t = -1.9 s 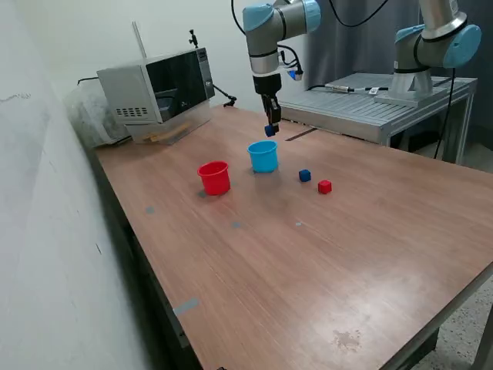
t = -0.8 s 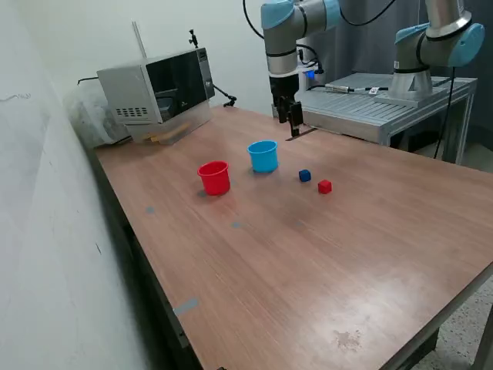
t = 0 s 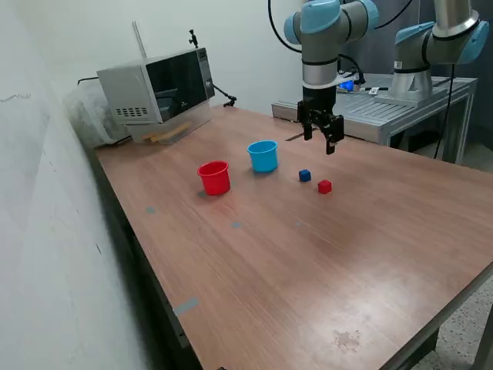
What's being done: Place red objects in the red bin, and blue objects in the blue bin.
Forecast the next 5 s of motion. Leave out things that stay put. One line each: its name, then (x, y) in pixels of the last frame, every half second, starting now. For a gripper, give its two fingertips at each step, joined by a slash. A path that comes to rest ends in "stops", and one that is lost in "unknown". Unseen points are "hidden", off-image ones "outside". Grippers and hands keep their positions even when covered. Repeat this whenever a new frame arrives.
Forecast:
gripper: (309, 139)/(330, 152) (326, 162)/(350, 175) (330, 170)/(356, 184) (322, 175)/(347, 189) (312, 173)/(334, 187) (312, 173)/(334, 187) (316, 174)/(338, 188) stops

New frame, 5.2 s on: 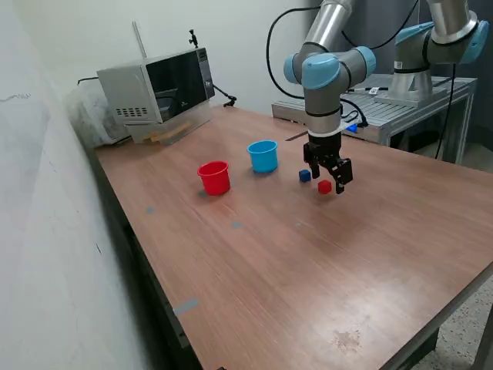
red cube: (325, 187) (325, 187) (325, 187) (325, 188) (321, 181) (301, 148) (264, 134) (236, 135) (216, 140) (218, 148) (218, 155)
gripper: (317, 178)/(340, 192) (318, 180)/(341, 194) (318, 181)/(341, 195) (327, 191)/(327, 191) (325, 189)/(325, 189) (304, 154)/(304, 154) (265, 135)/(265, 135) (230, 143)/(230, 143) (216, 144)/(216, 144) (222, 155)/(222, 155) (218, 158)/(218, 158)

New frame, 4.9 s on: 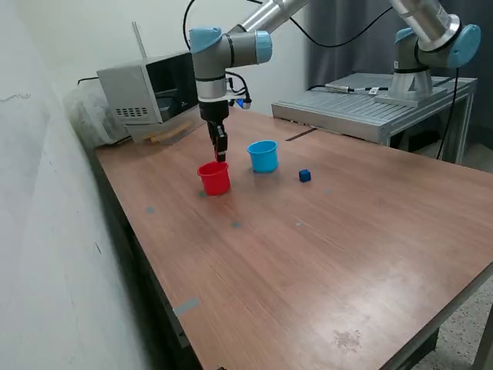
red cube: (220, 155) (213, 154) (208, 153) (208, 153) hidden hidden hidden hidden hidden hidden hidden
gripper: (220, 159)/(220, 159) (209, 155)/(209, 155) (208, 156)/(208, 156) (208, 156)/(208, 156) (206, 145)/(212, 158) (235, 142)/(245, 154) (269, 144)/(283, 156) (286, 140)/(301, 153) (295, 149)/(312, 162) (296, 159)/(313, 172) (291, 163)/(305, 177)

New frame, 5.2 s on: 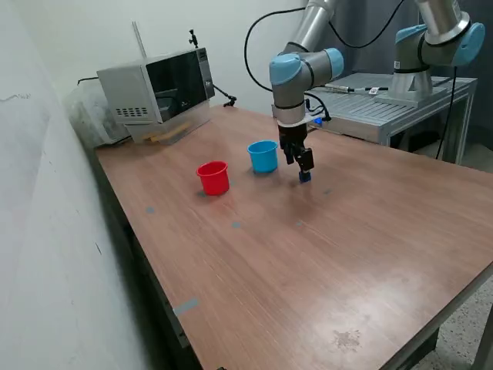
blue cube: (305, 176) (305, 176) (305, 176) (305, 175) (303, 174) (295, 165) (278, 147) (264, 132) stops
gripper: (291, 164)/(305, 177) (294, 165)/(309, 179) (296, 166)/(311, 179) (305, 176)/(305, 176) (306, 176)/(306, 176) (299, 164)/(299, 164) (283, 144)/(283, 144) (265, 134)/(265, 134) stops

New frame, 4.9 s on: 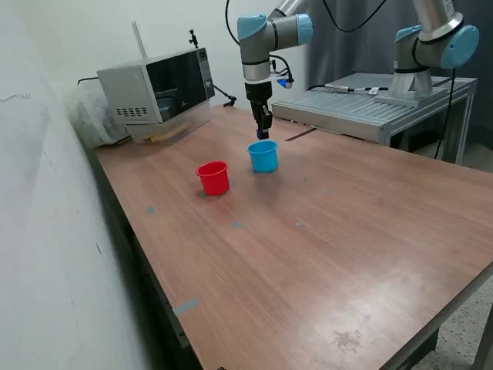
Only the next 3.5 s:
gripper: (263, 136)/(263, 136) (258, 127)/(266, 138) (270, 105)/(281, 115) (318, 59)/(342, 63) (377, 24)/(412, 24) (391, 18)/(427, 18) (399, 16)/(434, 16) (399, 16)/(435, 15)

